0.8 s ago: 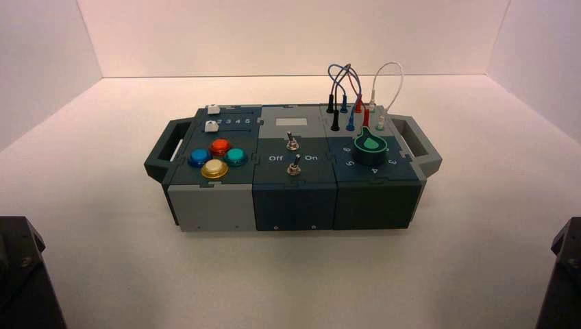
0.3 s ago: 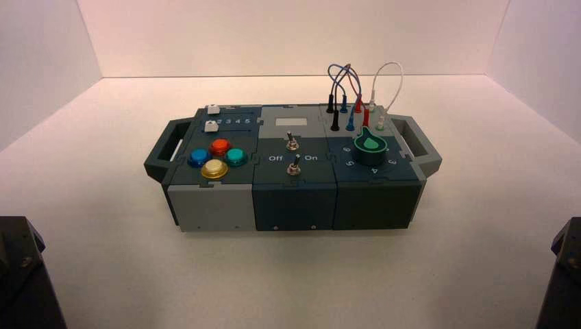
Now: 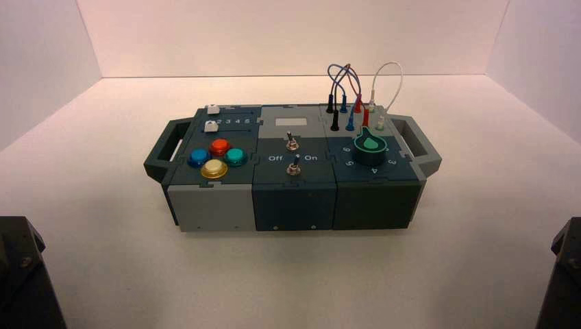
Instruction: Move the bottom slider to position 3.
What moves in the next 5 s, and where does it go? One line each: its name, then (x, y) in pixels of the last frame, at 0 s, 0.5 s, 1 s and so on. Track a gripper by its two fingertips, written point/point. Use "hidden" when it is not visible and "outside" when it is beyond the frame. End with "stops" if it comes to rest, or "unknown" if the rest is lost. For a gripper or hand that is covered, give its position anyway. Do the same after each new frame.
robot's left gripper: outside outside outside (140, 61)/(140, 61) (162, 99)/(162, 99) (180, 116)/(180, 116) (196, 114)/(196, 114) (206, 123)/(206, 123) (207, 124)/(207, 124) (210, 126)/(210, 126) (212, 128)/(213, 128)
robot's right gripper: outside outside (372, 15)/(372, 15) (322, 69)/(322, 69) (319, 68)/(319, 68) (318, 66)/(318, 66) (320, 71)/(321, 71) (320, 71)/(321, 71) (320, 71)/(320, 71) (321, 74)/(321, 74) (322, 76)/(322, 76)

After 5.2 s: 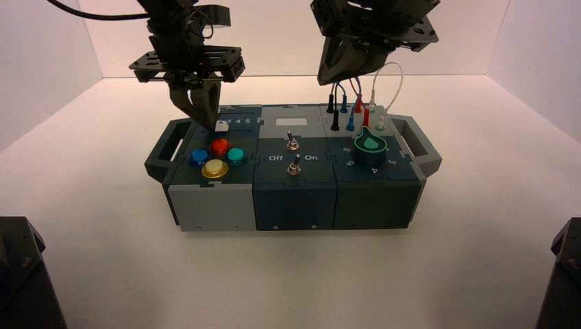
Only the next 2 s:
robot's right gripper: (323, 79)/(324, 79) (324, 80)/(325, 80) (326, 83)/(326, 83) (327, 86)/(328, 86) (332, 87)/(333, 87)

